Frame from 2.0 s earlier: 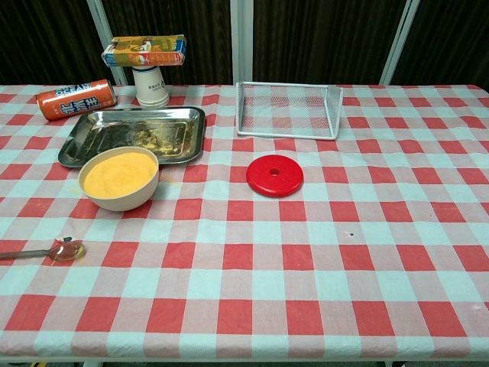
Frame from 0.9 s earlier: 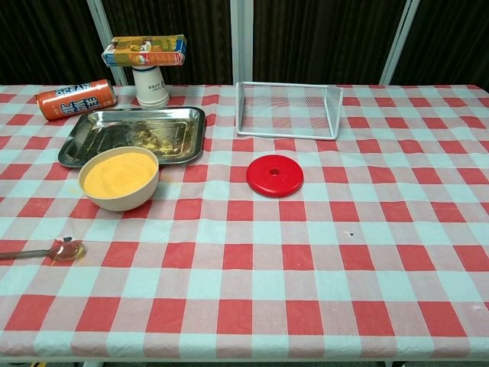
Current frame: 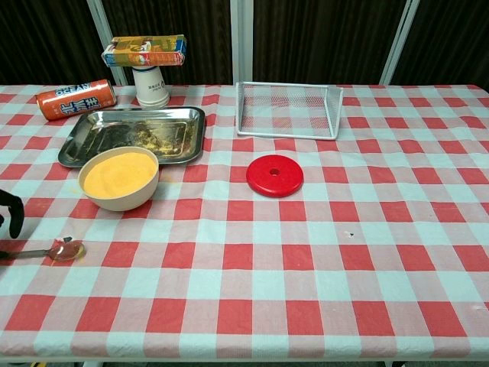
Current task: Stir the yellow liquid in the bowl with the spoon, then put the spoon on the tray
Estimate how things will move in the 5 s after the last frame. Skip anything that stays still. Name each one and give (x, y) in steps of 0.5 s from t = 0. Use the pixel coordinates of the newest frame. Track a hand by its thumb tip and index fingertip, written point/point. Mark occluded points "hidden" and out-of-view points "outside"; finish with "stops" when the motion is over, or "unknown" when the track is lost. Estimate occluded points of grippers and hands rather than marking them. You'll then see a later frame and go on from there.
metal spoon: (46, 252) (46, 252) (46, 252) (40, 248) (51, 188) (81, 156) (94, 163) (94, 166) (95, 166) (96, 163) (91, 157)
five-fingered robot hand: (7, 255)/(14, 236) (11, 257)/(18, 242) (14, 261)/(19, 249) (9, 251)/(15, 242) (22, 186)/(28, 178) (54, 151)/(59, 142) (71, 157)/(80, 148) (72, 160)/(83, 151) (75, 161)/(84, 154) (77, 161)/(83, 155) (70, 154)/(76, 146)

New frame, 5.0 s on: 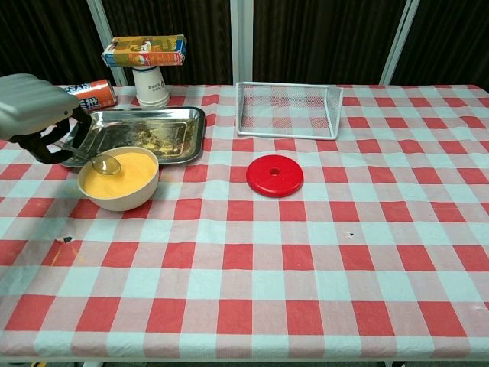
metal spoon: (91, 157) (90, 147) (94, 144) (109, 158) (116, 166) (110, 161) (101, 148) (100, 145) (99, 145) (108, 155) (115, 167)
five-fingered robot hand: (70, 154)/(76, 146) (70, 129)/(78, 125) (78, 130)/(89, 124) (93, 147)/(105, 140) (97, 162)/(110, 148) (89, 151)/(95, 144) (80, 139)/(85, 132) (82, 136)/(91, 127) (84, 136)/(96, 127) (92, 146)/(105, 138) (96, 161)/(109, 149)

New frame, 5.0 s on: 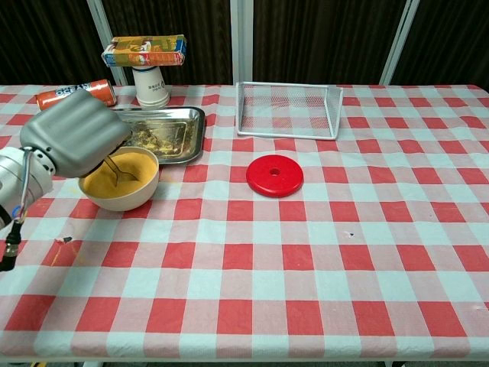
metal spoon: (115, 167) (106, 159) (97, 148) (96, 145) (98, 144) (98, 141) (94, 139) (79, 144) (99, 129) (131, 120) (131, 122)
five-fingered robot hand: (96, 161)/(109, 149) (87, 151)/(93, 143) (75, 137)/(82, 130) (76, 134)/(84, 127) (81, 135)/(92, 126) (83, 132)/(95, 124) (80, 129)/(92, 121) (67, 131)/(80, 123) (83, 118)/(94, 110) (111, 114)/(115, 106) (109, 119)/(118, 103)

